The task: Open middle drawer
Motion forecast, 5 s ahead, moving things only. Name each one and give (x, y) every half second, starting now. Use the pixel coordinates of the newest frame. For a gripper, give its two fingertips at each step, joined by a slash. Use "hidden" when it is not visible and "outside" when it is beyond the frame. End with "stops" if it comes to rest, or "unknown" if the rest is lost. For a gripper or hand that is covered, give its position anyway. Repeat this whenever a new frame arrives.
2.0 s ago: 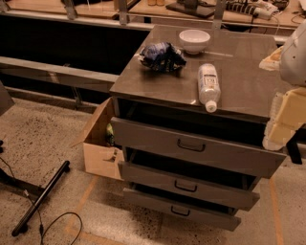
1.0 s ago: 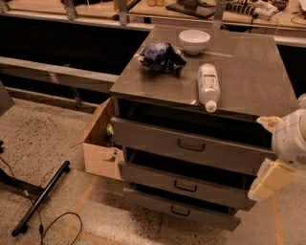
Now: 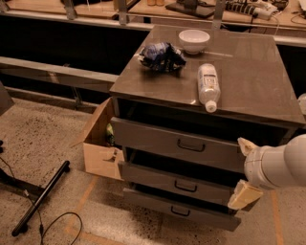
robot gripper: (239, 139)/(230, 207) (240, 142)/(231, 209) (245, 151)/(235, 216) (241, 166)/(238, 228) (235, 177)/(237, 237) (231, 182)/(232, 239) (228, 183)/(228, 238) (224, 182)/(224, 234) (221, 181)/(221, 230) (218, 180)/(217, 223) (217, 180)/(214, 213)

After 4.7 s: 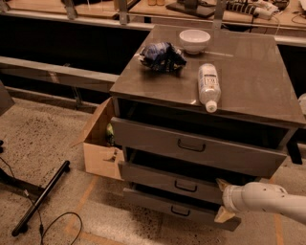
grey drawer with black handle: (187, 179) (187, 180) (186, 185) (186, 186) stops
robot gripper: (217, 179)/(216, 221) (216, 183)/(214, 211) (216, 191)/(215, 207) (216, 194)/(216, 208) (219, 200)/(219, 209) (221, 192)/(222, 215) (222, 184)/(222, 216) (222, 194)/(222, 202) (221, 194)/(221, 198) (220, 192)/(219, 196) (219, 191)/(218, 195)

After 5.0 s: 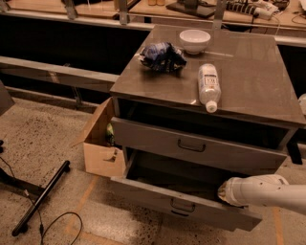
grey drawer with black handle: (185, 189) (185, 189) (185, 191) (181, 198) (180, 202) stops
robot gripper: (219, 191)/(218, 195) (220, 195)/(219, 198) (220, 201)/(220, 205) (229, 223)/(229, 227) (237, 234)/(236, 239) (239, 238)/(238, 243) (231, 235)/(230, 240) (223, 233)/(222, 238) (220, 226)/(219, 231) (217, 223)/(217, 228) (216, 228)/(216, 233)

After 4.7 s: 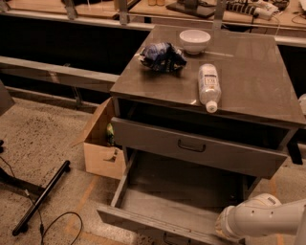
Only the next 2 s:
grey drawer with black handle: (179, 203) (179, 204) (178, 206) (178, 208) (177, 211)
robot gripper: (216, 224)/(216, 229) (216, 230)/(216, 235) (219, 235)/(218, 238) (222, 239)/(222, 241) (225, 243)/(225, 243)

